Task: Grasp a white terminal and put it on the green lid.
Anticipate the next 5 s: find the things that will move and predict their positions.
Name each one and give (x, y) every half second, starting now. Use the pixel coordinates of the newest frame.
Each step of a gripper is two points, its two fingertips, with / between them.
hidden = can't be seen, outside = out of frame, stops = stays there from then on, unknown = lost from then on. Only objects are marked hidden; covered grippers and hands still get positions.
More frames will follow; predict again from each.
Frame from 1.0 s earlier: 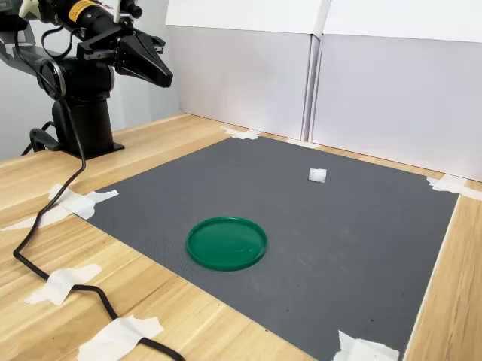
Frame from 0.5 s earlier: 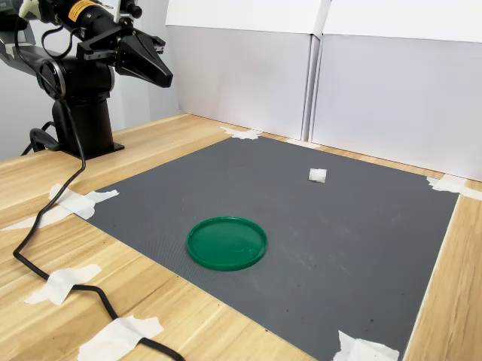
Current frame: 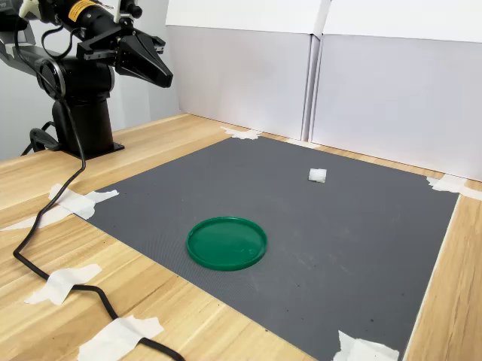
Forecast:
black robot gripper: (170, 80)/(167, 82) (172, 80)/(169, 82) (194, 56)/(192, 57) (237, 30)/(243, 28) (276, 52)/(297, 48) (313, 58)/(340, 63) (316, 98)/(344, 109) (318, 127)/(347, 138) (308, 152)/(334, 166) (303, 168)/(328, 182) (308, 170)/(330, 181)

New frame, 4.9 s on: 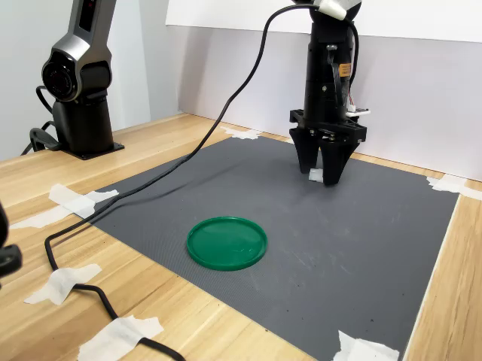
white terminal block: (318, 175) (313, 166) (285, 139) (254, 142) (231, 182) (227, 208) (223, 233) (221, 243) stops
black robot gripper: (308, 171)/(331, 183) (306, 163)/(322, 171) (283, 136)/(294, 146) (256, 140)/(262, 151) (234, 173)/(236, 187) (229, 183)/(231, 198) (224, 193)/(225, 210) (215, 158)/(215, 172) (203, 94)/(202, 102) (191, 29)/(188, 32) (182, 39)/(179, 41)

